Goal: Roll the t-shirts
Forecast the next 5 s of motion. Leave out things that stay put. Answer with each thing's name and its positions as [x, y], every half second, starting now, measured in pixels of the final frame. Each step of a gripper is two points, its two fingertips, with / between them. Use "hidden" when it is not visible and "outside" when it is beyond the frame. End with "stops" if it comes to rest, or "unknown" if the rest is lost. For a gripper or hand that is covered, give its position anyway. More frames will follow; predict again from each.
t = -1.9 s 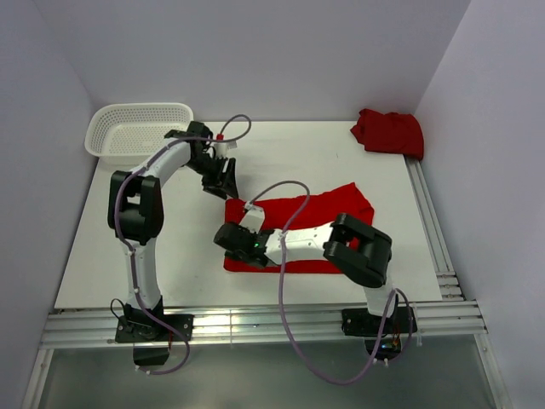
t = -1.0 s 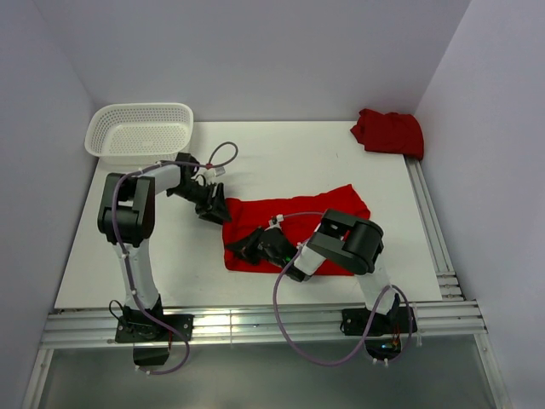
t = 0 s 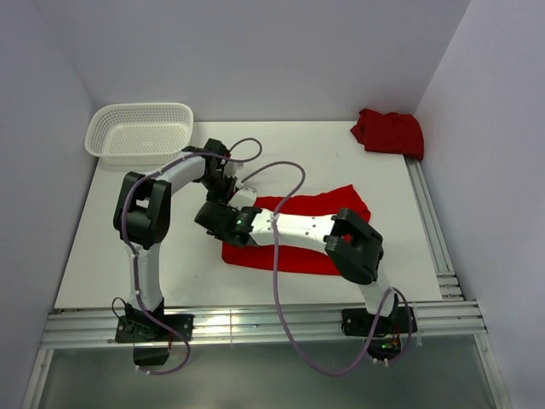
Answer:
robot's left gripper: [231, 216]/[231, 216] [232, 216]/[232, 216] [232, 215]/[240, 216] [221, 209]/[230, 208] [229, 225]/[234, 222] [233, 223]/[234, 223] [232, 223]/[234, 223] [231, 222]/[233, 222] [231, 221]/[233, 221] [232, 221]/[233, 221] [227, 201]/[238, 200]
robot's right gripper: [217, 227]/[229, 231] [231, 231]/[237, 232] [238, 237]/[239, 237] [230, 234]/[231, 234] [228, 234]/[228, 235] [226, 230]/[230, 234] [234, 232]/[245, 237] [220, 228]/[228, 229] [225, 241]/[234, 242] [233, 244]/[233, 244] [234, 247]/[234, 247]

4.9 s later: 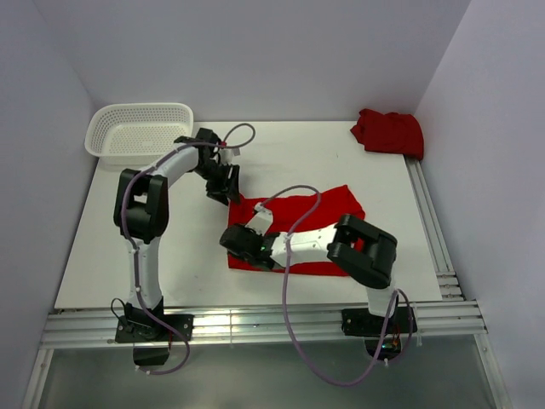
robot's left gripper: [229, 204]/[240, 204] [221, 215]/[230, 214] [229, 222]/[238, 221] [234, 217]/[234, 217] [232, 215]/[232, 215] [231, 212]/[231, 212] [231, 212]/[231, 212] [231, 212]/[231, 212] [231, 212]/[231, 212] [230, 211]/[234, 212] [220, 197]/[232, 197]
robot's right gripper: [233, 247]/[233, 247] [229, 246]/[229, 246] [227, 246]/[227, 246] [228, 246]/[228, 246] [229, 244]/[233, 247] [215, 230]/[226, 234] [226, 227]/[237, 229] [225, 226]/[237, 227] [222, 225]/[234, 227] [229, 228]/[231, 229] [233, 228]/[234, 229]

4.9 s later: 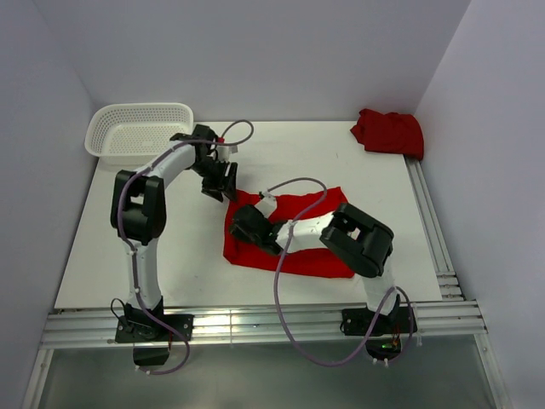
robot's left gripper: [224, 201]/[236, 201] [222, 218]/[233, 216] [235, 215]/[240, 213] [233, 211]/[245, 211] [226, 196]/[237, 200] [222, 193]/[234, 198] [211, 186]/[226, 187] [215, 214]/[225, 211] [226, 212]/[229, 212] stops
robot's right gripper: [232, 228]/[233, 229] [234, 229]/[235, 230] [232, 229]/[233, 231] [229, 226]/[230, 228] [228, 226]/[230, 227] [230, 226]/[231, 227] [227, 227]/[228, 229] [226, 226]/[227, 227] [227, 226]/[229, 229] [227, 226]/[236, 233] [233, 236]/[246, 241]

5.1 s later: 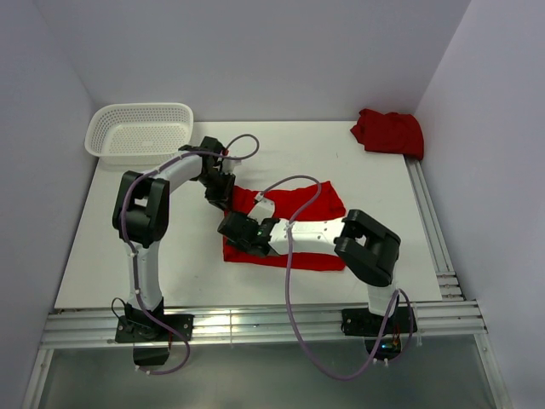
robot's left gripper: [229, 212]/[232, 212] [229, 212]/[232, 212] [225, 211]/[236, 212] [218, 199]/[229, 197] [228, 213]/[235, 209] [239, 209]/[239, 209] [234, 211]/[234, 211] [233, 212]/[233, 212] [232, 212]/[233, 212] [223, 192]/[236, 191] [221, 209]/[231, 207]
robot's right gripper: [233, 239]/[246, 244] [227, 242]/[236, 244] [245, 254]/[245, 254] [245, 254]/[245, 254] [244, 254]/[244, 254] [244, 254]/[244, 254] [235, 235]/[246, 239] [225, 230]/[236, 232] [229, 237]/[240, 238] [233, 239]/[240, 240] [234, 236]/[237, 239]

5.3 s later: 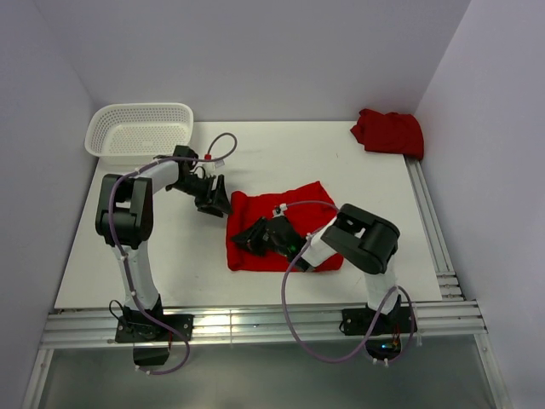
robot's left gripper: [223, 215]/[233, 213] [234, 216]/[237, 215] [236, 214]/[238, 214] [235, 214]/[237, 214] [231, 213]/[239, 214] [230, 210]/[242, 209] [237, 216]/[245, 213] [237, 214]/[237, 214] [229, 212]/[229, 212] stops
robot's right gripper: [231, 239]/[233, 241] [232, 239]/[235, 242] [229, 222]/[239, 227] [228, 232]/[234, 233] [239, 240]/[245, 241] [240, 241]/[246, 243] [241, 242]/[246, 244] [242, 239]/[252, 243] [226, 231]/[238, 233] [219, 232]/[231, 233] [222, 238]/[234, 239]

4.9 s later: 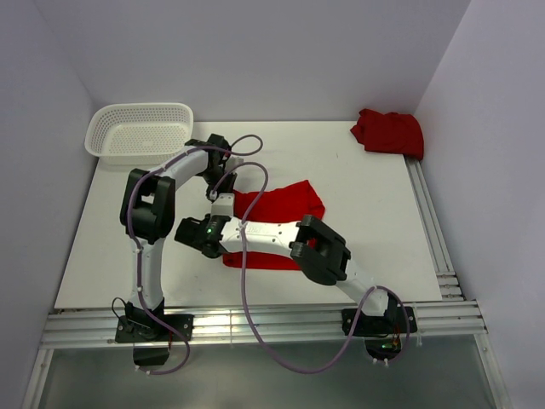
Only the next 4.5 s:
robot's left gripper: [229, 212]/[229, 212] [225, 212]/[235, 213] [225, 189]/[238, 189] [219, 213]/[230, 211] [230, 215]/[236, 213] [233, 214]/[237, 214] stops
robot's right gripper: [222, 238]/[233, 238] [225, 242]/[236, 242] [232, 242]/[235, 243] [228, 240]/[230, 241] [228, 241]/[231, 242] [224, 234]/[238, 239] [224, 235]/[239, 237] [223, 231]/[234, 232] [229, 239]/[239, 239] [231, 243]/[241, 243]

